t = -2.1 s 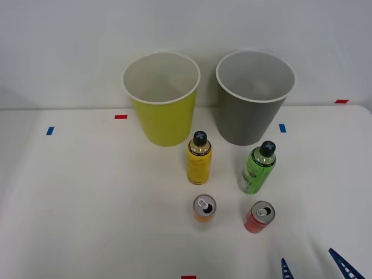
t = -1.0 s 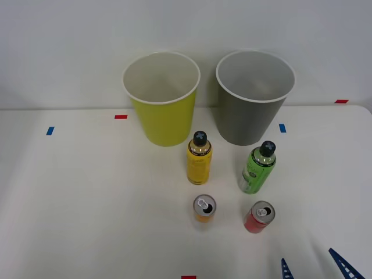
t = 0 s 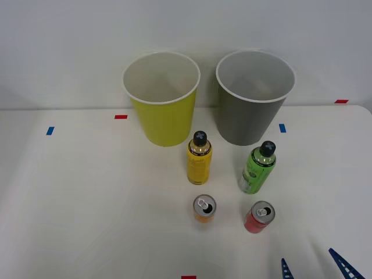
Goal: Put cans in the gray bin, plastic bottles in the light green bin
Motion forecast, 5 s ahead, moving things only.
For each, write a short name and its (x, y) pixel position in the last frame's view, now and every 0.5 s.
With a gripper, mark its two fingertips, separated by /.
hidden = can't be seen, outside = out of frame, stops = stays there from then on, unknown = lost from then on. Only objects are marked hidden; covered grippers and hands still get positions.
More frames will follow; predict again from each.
robot's right gripper: (286, 263)/(330, 254) (286, 263)/(330, 254) (286, 263)/(330, 254) (286, 263)/(330, 254) (286, 263)/(330, 254) (286, 263)/(330, 254) (286, 263)/(330, 254) (284, 266)/(328, 258) (284, 267)/(328, 249) (262, 256)/(303, 240) (255, 247)/(295, 231)

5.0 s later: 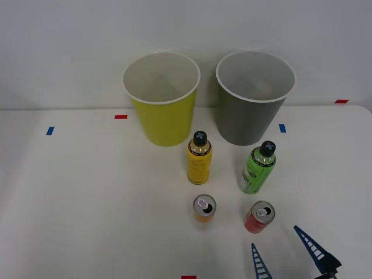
red soda can: (259, 217) (259, 217) (259, 217) (259, 217) (260, 217) (265, 220) (271, 222) (275, 218) (278, 190) (279, 160) (266, 99)
robot's right gripper: (255, 247)/(295, 231) (247, 236)/(285, 221) (235, 225)/(271, 210) (233, 213)/(269, 200) (234, 215)/(269, 202) (243, 210)/(257, 204) (253, 211)/(263, 207) (270, 217)/(279, 213) (278, 195)/(288, 192) (262, 147)/(271, 145) (254, 86)/(263, 86)

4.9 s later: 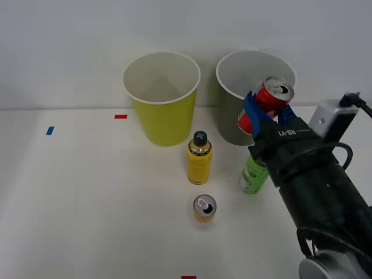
red soda can: (266, 105) (265, 58) (270, 44) (271, 45) hidden hidden hidden hidden hidden hidden hidden
robot's right gripper: (254, 93)/(263, 93) (255, 47)/(264, 48) (263, 36)/(271, 37) (262, 38)/(274, 39) (248, 37)/(288, 38) (248, 36)/(288, 38) (259, 32)/(301, 32) (299, 63)/(348, 65) (317, 130)/outside (307, 193)/(361, 191) (292, 222)/(340, 219)

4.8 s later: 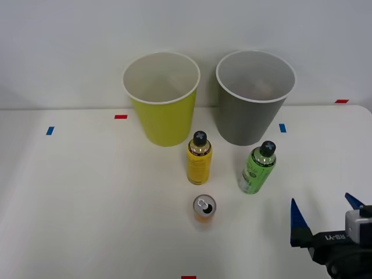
robot's right gripper: (295, 205)/(344, 201) (291, 235)/(339, 234) (288, 251)/(331, 252) (282, 256)/(321, 249) (270, 260)/(301, 251) (278, 261)/(311, 252) (279, 259)/(310, 252) (279, 260)/(312, 251) (277, 255)/(313, 244) (278, 257)/(314, 246) (280, 263)/(317, 252)

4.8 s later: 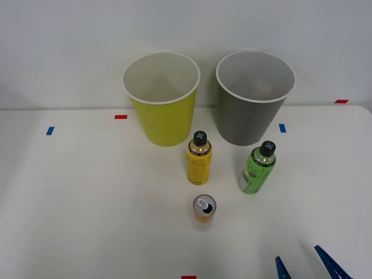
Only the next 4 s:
robot's right gripper: (280, 261)/(316, 250) (286, 260)/(327, 249) (299, 264)/(344, 257) (303, 265)/(349, 258) stops

